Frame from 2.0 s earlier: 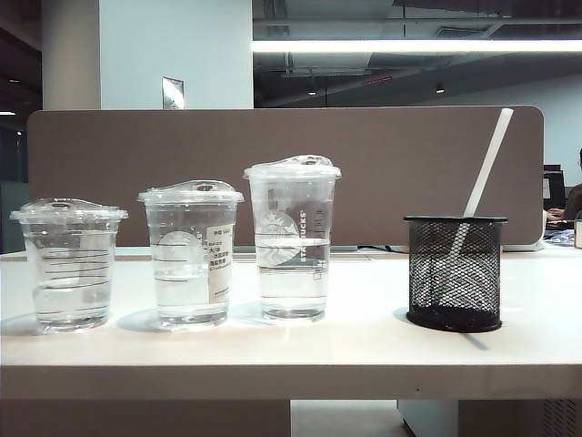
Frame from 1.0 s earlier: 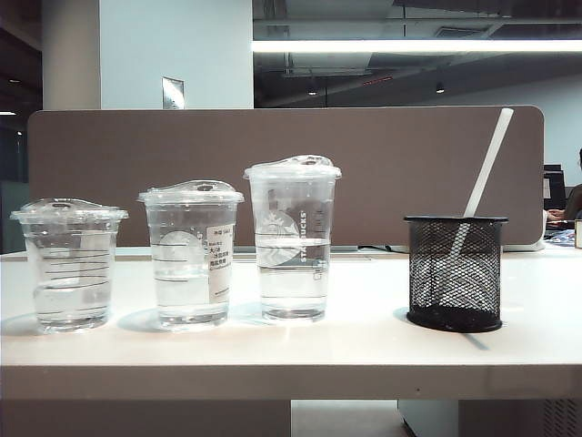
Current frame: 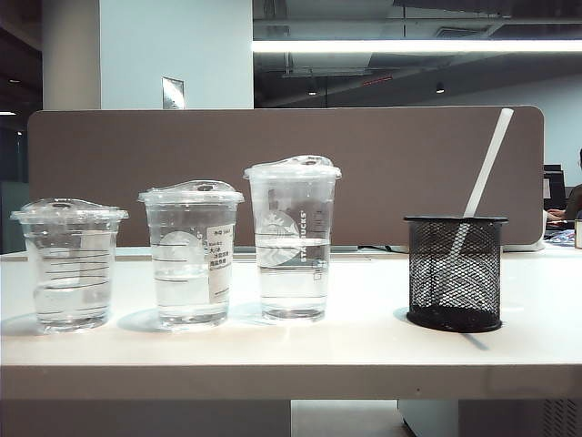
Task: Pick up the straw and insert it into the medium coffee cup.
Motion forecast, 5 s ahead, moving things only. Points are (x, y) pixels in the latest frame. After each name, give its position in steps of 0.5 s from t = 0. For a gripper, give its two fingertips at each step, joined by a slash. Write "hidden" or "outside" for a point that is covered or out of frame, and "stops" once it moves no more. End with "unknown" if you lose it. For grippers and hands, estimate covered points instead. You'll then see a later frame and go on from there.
robot's right gripper: outside outside outside outside outside outside (575, 187)/outside (507, 181)/(543, 185) (490, 160)/(524, 166) (470, 143)/(502, 150) (449, 170)/(472, 174)

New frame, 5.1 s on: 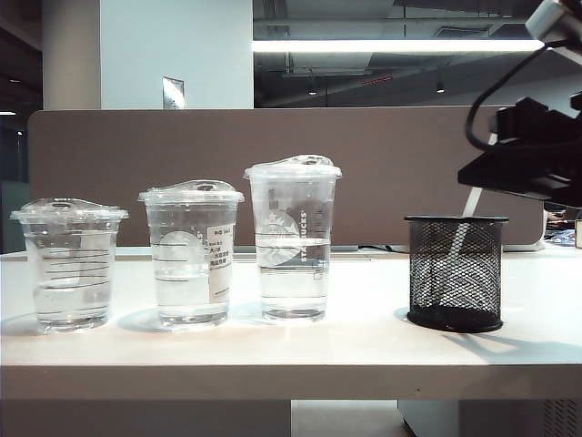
white straw: (468, 213) (425, 217) (410, 216) (410, 216) (410, 216) (408, 216) (400, 215) (401, 213) (410, 181) (396, 66) (338, 4)
black mesh pen holder: (455, 273) (390, 274) (383, 274) stops
robot's right gripper: (447, 171)/(467, 174) (435, 170)/(441, 171) (420, 160)/(441, 164) (405, 173)/(434, 177) (402, 186)/(437, 192) (385, 176)/(415, 182) (387, 173)/(399, 176) (388, 173)/(394, 174) (391, 138)/(394, 139) (388, 5)/(390, 6) outside

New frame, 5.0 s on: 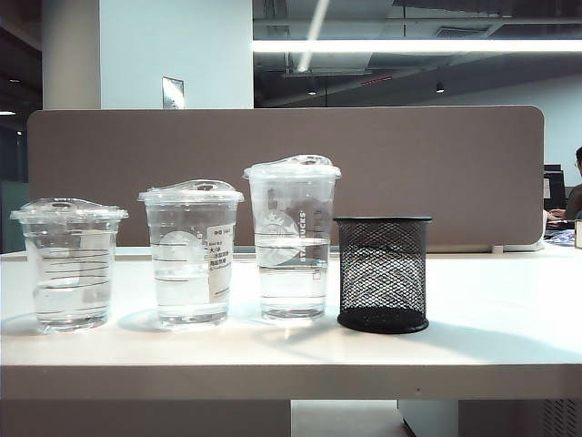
white straw: (334, 0) (248, 25) (226, 46) (219, 88) (213, 150) (208, 193) (207, 202) stops
robot's left gripper: outside outside outside outside outside outside outside outside (1, 204)/(1, 204) (9, 257)/(9, 257) (6, 287)/(6, 287)
robot's right gripper: outside outside outside/(210, 1) (206, 19)/(208, 21) (188, 89)/(196, 93) (168, 62)/(210, 86) outside outside (522, 69)/(523, 69) (518, 141)/(519, 141) (514, 200)/(515, 200)

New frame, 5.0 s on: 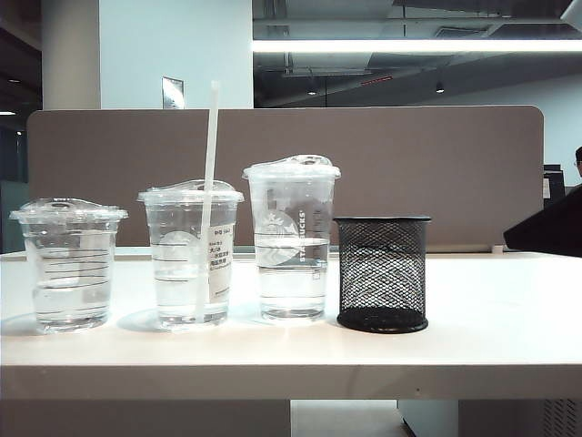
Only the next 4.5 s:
robot's left gripper: (6, 287)/(6, 287) (6, 285)/(6, 285) outside outside stops
robot's right gripper: (515, 203)/(516, 203) (516, 207)/(517, 207) (516, 207)/(517, 207) (516, 207)/(517, 207) (519, 205)/(519, 205) outside outside outside stops

